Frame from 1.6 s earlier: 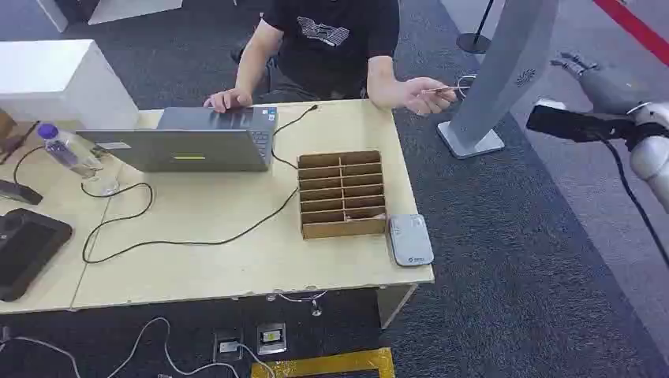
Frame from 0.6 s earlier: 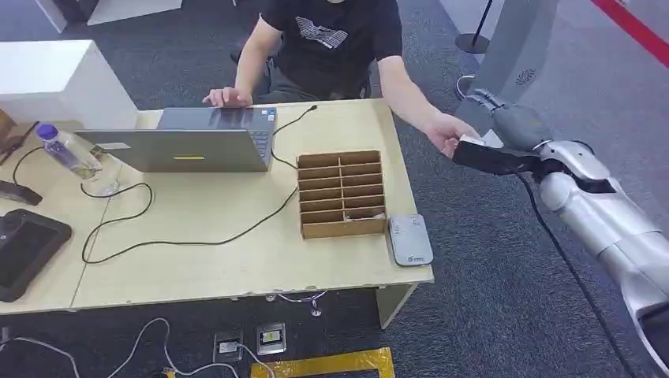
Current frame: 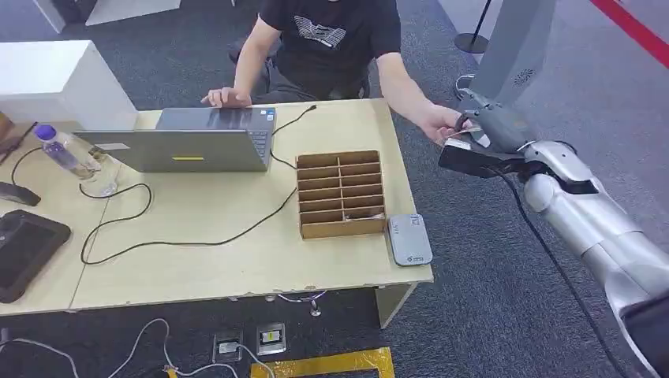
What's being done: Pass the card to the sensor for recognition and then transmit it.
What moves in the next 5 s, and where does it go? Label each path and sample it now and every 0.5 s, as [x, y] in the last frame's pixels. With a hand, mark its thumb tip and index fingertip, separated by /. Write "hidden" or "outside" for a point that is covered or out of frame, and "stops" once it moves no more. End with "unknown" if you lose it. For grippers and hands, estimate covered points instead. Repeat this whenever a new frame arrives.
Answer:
printed card: [465, 132] [463, 157] [460, 182] [452, 207] [425, 232] [424, 238] [474, 168] [471, 132] [424, 141] [411, 128] [366, 129]
grey card reader: [411, 240] [411, 240] [411, 240] [409, 240] [401, 240] [392, 241] stops
robot hand: [463, 139]/[457, 128] [461, 164]/[456, 153] [459, 189]/[455, 178] [452, 214]/[449, 203] [424, 238]/[420, 229] [423, 243]/[419, 234] [473, 175]/[467, 164] [473, 139]/[467, 128] [433, 151]/[426, 134] [437, 156]/[432, 118] [445, 175]/[449, 134]
human hand on the right: [467, 124]/[458, 137] [409, 81]/[400, 90] [351, 38]/[343, 43] [304, 3]/[297, 6] [304, 5]/[298, 11] [302, 7]/[296, 14] [326, 25]/[324, 36] [438, 98]/[445, 110] [418, 130]/[432, 129] [409, 120]/[421, 122] [370, 120]/[377, 126]

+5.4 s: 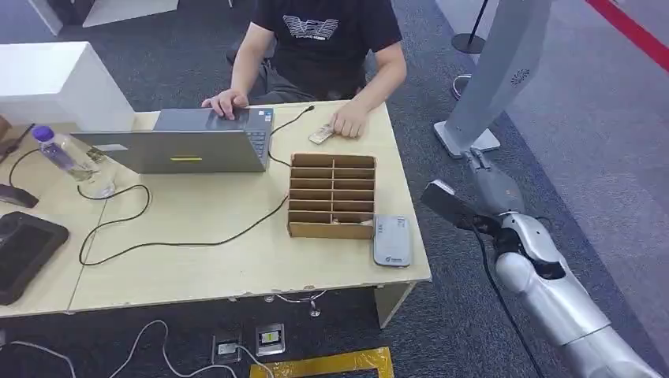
robot hand: [452, 193]/[464, 154] [422, 225]/[431, 171] [390, 244]/[393, 182] [356, 244]/[350, 183] [334, 244]/[322, 185] [332, 248]/[320, 193] [334, 251]/[323, 197] [341, 252]/[330, 198] [348, 258]/[338, 204] [346, 260]/[336, 206] [344, 255]/[336, 212]

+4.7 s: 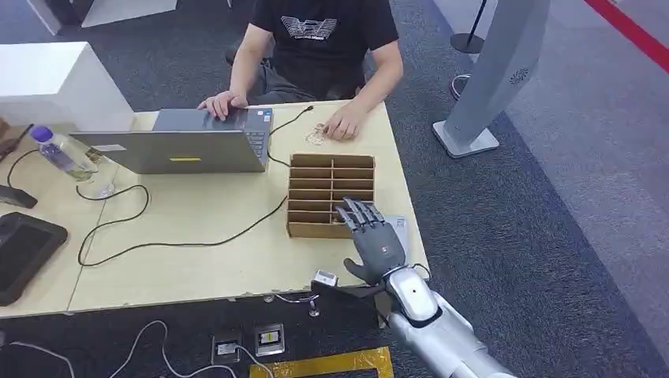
robot hand: [345, 261]/[336, 207] [343, 251]/[337, 216] [340, 240]/[337, 226] [339, 242]/[334, 218] [337, 246]/[329, 205] [337, 245]/[326, 193] [337, 235]/[324, 181] [342, 232]/[330, 183] [363, 229]/[353, 181] [373, 229]/[363, 182] [367, 231]/[355, 182]
human hand on the right: [324, 127]/[328, 136] [325, 127]/[329, 135] [325, 126]/[329, 135] [323, 132]/[328, 140] [320, 138]/[327, 147] [321, 144]/[327, 156] [326, 150]/[330, 166] [307, 126]/[316, 134] [320, 139]/[327, 147] stops

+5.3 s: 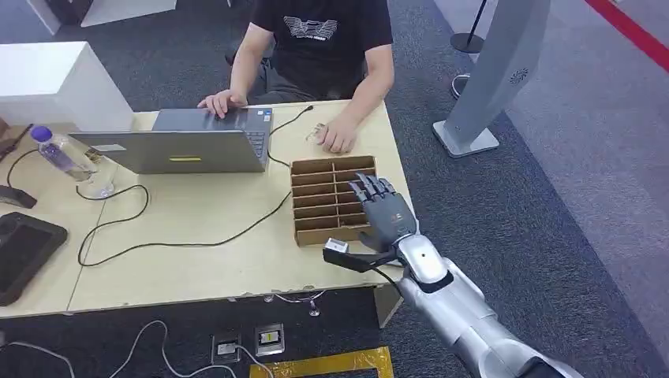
pale card: [359, 223] [356, 228] [351, 239] [350, 242] [350, 242] [350, 242] [359, 229] stops
robot hand: [361, 234]/[349, 183] [358, 230]/[353, 195] [350, 239]/[348, 227] [348, 240]/[344, 224] [387, 156]/[379, 99] [401, 149]/[408, 105] [458, 195]/[452, 116] [392, 239]/[401, 168] [368, 251]/[363, 188] [352, 258]/[345, 198] [341, 256]/[327, 197]
human hand on the right: [318, 140]/[325, 148] [318, 140]/[325, 148] [318, 140]/[325, 148] [318, 140]/[325, 148] [318, 141]/[326, 149] [326, 165]/[333, 176] [331, 160]/[327, 171] [337, 138]/[340, 146] [334, 144]/[341, 152] [331, 144]/[338, 152] [321, 137]/[328, 146]

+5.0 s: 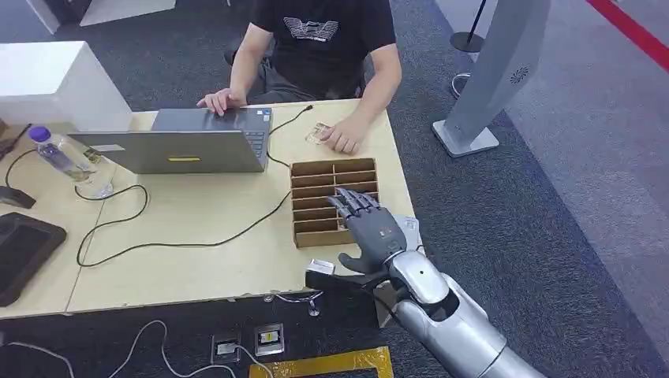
robot hand: [341, 256]/[327, 197] [336, 254]/[323, 198] [340, 256]/[326, 203] [346, 257]/[333, 205] [355, 256]/[346, 203] [353, 250]/[345, 212] [351, 245]/[345, 221] [348, 239]/[344, 230] [359, 174]/[355, 162] [370, 109]/[366, 95] [379, 57]/[374, 41]
human hand on the right: [321, 137]/[328, 146] [322, 139]/[329, 147] [322, 139]/[329, 147] [322, 139]/[329, 147] [322, 139]/[329, 147] [322, 139]/[330, 147] [323, 140]/[330, 147] [323, 140]/[330, 147] [336, 108]/[346, 114] [348, 76]/[361, 82] [359, 50]/[373, 55]

